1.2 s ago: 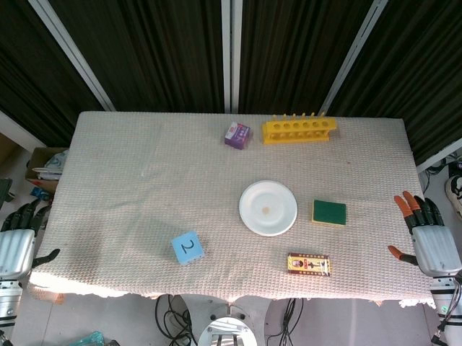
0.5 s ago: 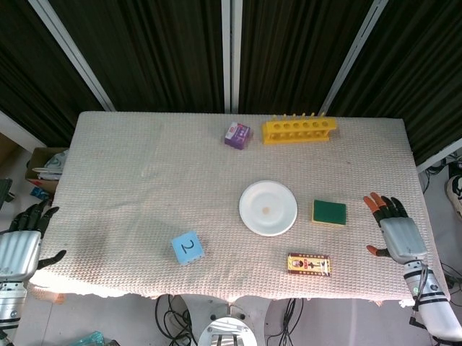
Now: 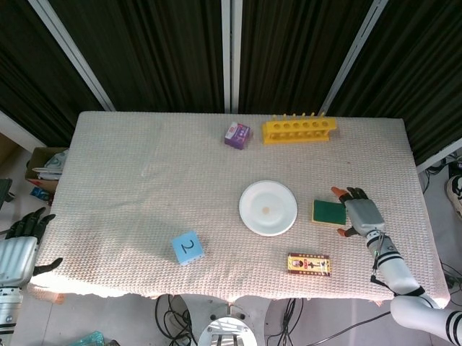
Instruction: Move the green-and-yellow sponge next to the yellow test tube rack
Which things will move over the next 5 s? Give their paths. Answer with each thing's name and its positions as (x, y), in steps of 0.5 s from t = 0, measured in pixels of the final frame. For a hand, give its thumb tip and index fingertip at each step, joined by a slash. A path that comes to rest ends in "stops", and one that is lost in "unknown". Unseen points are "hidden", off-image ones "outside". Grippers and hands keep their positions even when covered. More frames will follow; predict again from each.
green-and-yellow sponge: (329, 213) (329, 213) (330, 211) (319, 205) (285, 199) (274, 199) (268, 205) (267, 208) (271, 207) (267, 201) (293, 170)
right robot hand: (339, 231)/(332, 188) (334, 227)/(326, 196) (338, 223)/(329, 196) (328, 215)/(317, 191) (293, 205)/(278, 185) (282, 206)/(266, 188) (276, 212)/(260, 194) (275, 215)/(259, 197) (279, 213)/(262, 196) (274, 207)/(260, 189) (298, 180)/(289, 156)

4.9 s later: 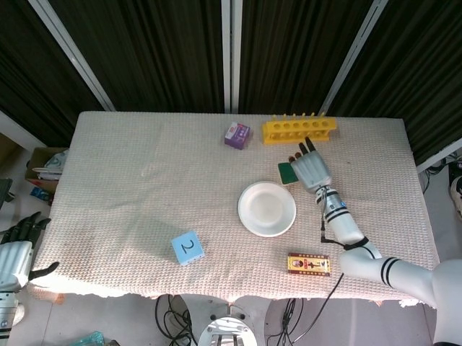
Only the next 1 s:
green-and-yellow sponge: (293, 172) (291, 163) (291, 163)
right robot hand: (298, 181)/(290, 159) (297, 177)/(283, 144) (320, 187)/(307, 145)

